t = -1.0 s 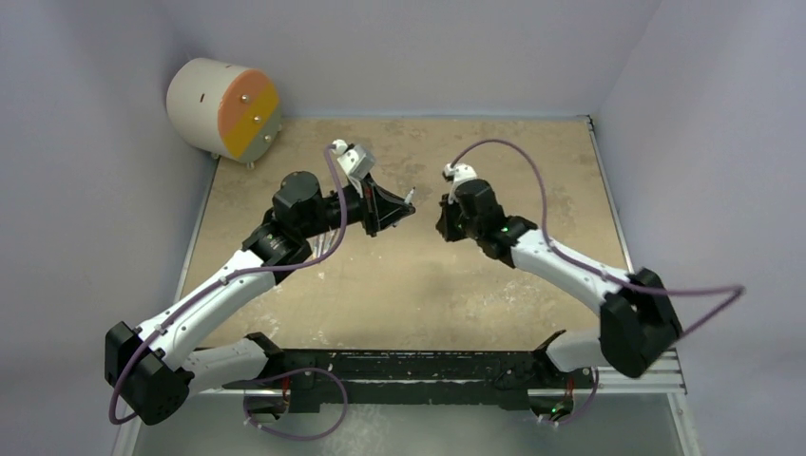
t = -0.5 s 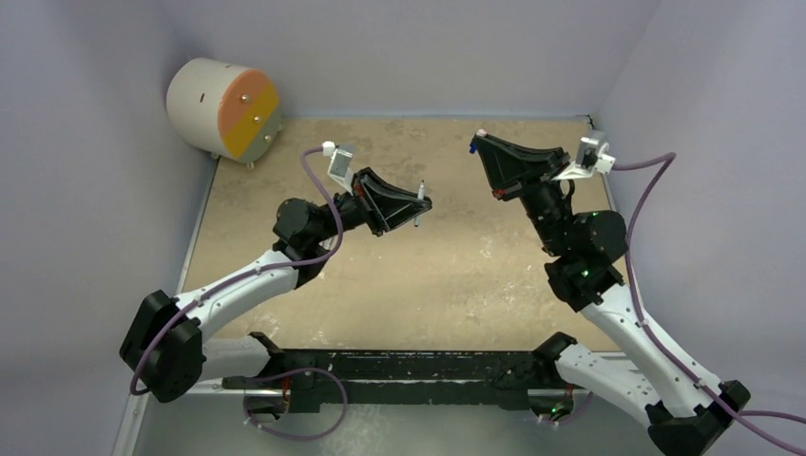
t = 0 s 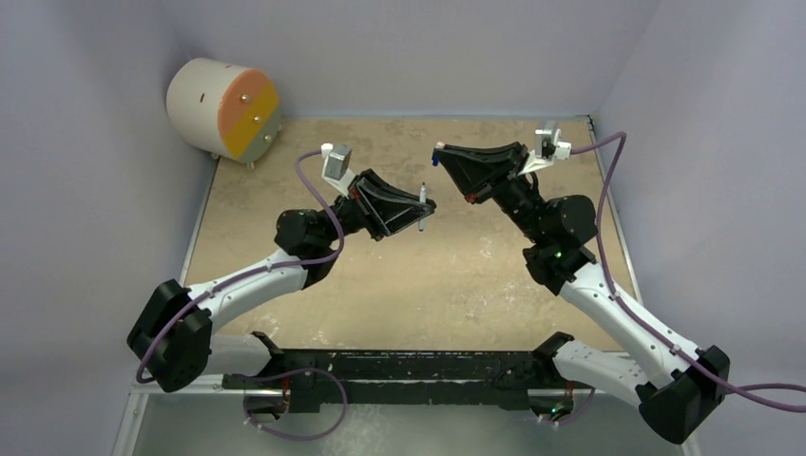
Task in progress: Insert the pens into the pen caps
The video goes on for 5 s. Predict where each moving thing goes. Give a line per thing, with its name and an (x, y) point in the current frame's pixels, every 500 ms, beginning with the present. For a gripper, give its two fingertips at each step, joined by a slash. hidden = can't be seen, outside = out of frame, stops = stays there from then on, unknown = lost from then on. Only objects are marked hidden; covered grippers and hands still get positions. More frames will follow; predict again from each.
blue pen cap: (437, 155) (434, 164) (432, 171) (432, 174) (433, 178) (434, 183) (436, 186) (438, 186) (437, 184) (443, 193) (444, 190)
robot's right gripper: (439, 146)/(440, 146) (436, 155)/(436, 155) (434, 164)/(434, 164) (433, 167)/(433, 167) (430, 173)/(430, 173) (431, 179)/(431, 179) (435, 184)/(435, 183) (435, 184)/(435, 184) (431, 184)/(431, 184) (436, 187)/(436, 187) (455, 211)/(463, 202)

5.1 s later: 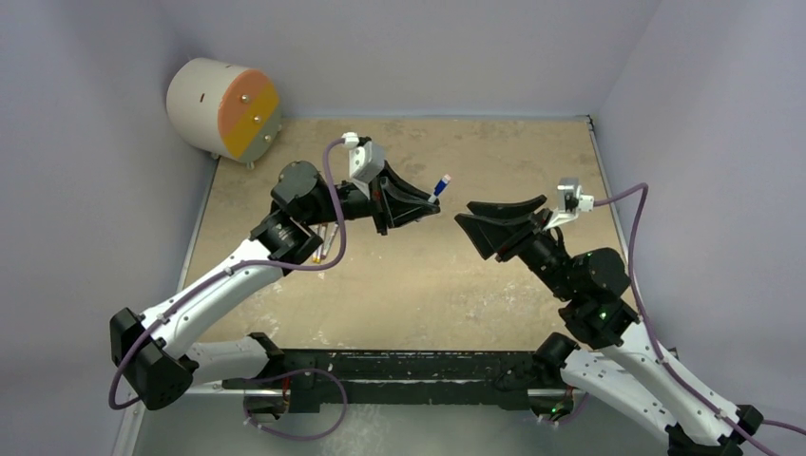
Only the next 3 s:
white pen: (428, 207) (414, 176) hidden hidden hidden hidden (344, 236)
blue pen cap: (442, 185) (423, 155) hidden hidden hidden hidden (353, 219)
robot's left gripper: (439, 201)/(439, 205) (402, 179)/(405, 180) (352, 215)/(354, 215) (346, 228)/(348, 228) (340, 230)/(346, 230) (339, 212)/(360, 213) unknown

